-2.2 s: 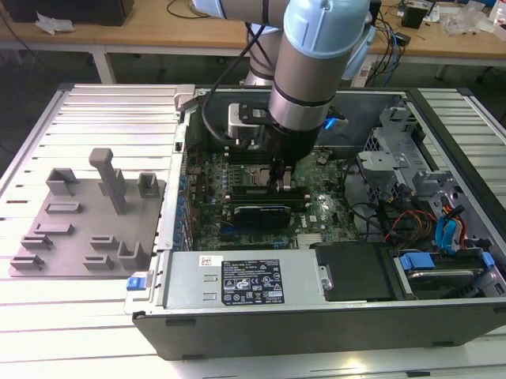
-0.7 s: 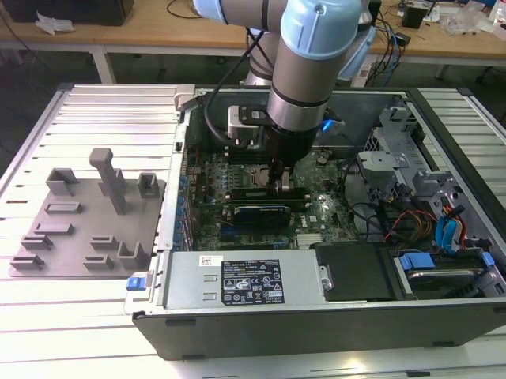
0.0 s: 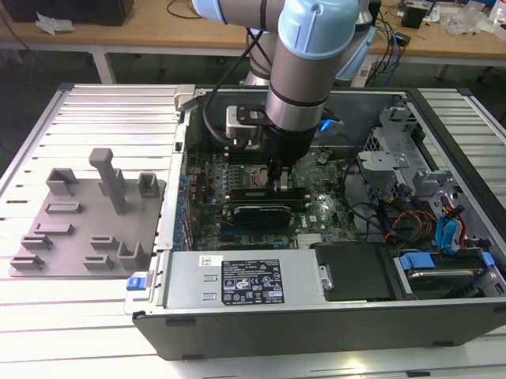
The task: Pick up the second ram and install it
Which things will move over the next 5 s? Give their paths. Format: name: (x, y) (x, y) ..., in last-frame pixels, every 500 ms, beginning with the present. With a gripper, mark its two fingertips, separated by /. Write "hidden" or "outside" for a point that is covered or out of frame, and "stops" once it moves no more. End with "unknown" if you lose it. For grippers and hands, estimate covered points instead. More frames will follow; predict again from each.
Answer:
robot gripper: (270, 193)/(270, 189) (270, 193)/(270, 189) (270, 193)/(270, 189) (270, 193)/(270, 189) (270, 193)/(270, 189) (270, 194)/(270, 189) (270, 194)/(270, 189) (271, 190)/(270, 183) (272, 185)/(271, 176) (273, 183)/(272, 174) (274, 182)/(274, 175)

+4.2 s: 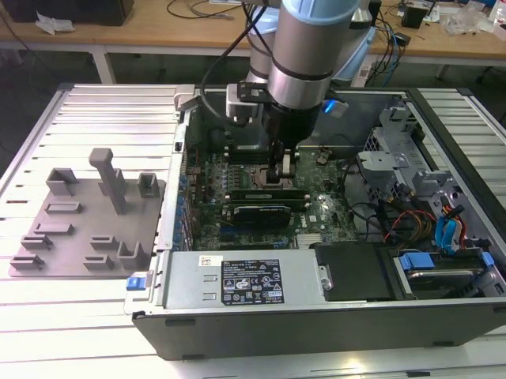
robot gripper: (272, 183)/(271, 174) (273, 182)/(273, 174) (275, 181)/(274, 175) (276, 180)/(276, 176) (280, 181)/(280, 177) (287, 183)/(287, 179) (293, 184)/(293, 180) (299, 186)/(299, 182) (300, 190)/(300, 186) (299, 193)/(299, 189) (300, 194)/(300, 190)

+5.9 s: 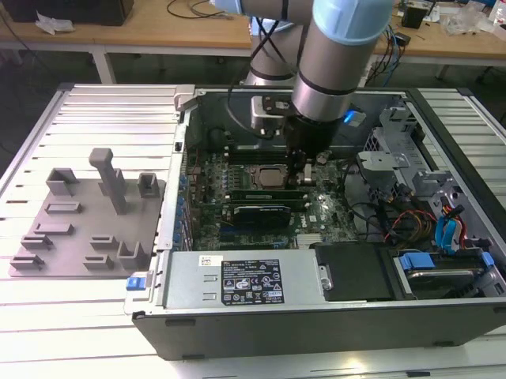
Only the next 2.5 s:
robot gripper: (290, 189)/(290, 186) (273, 191)/(273, 187) (256, 193)/(256, 189) (249, 194)/(249, 190) (251, 194)/(251, 190) (261, 191)/(261, 187)

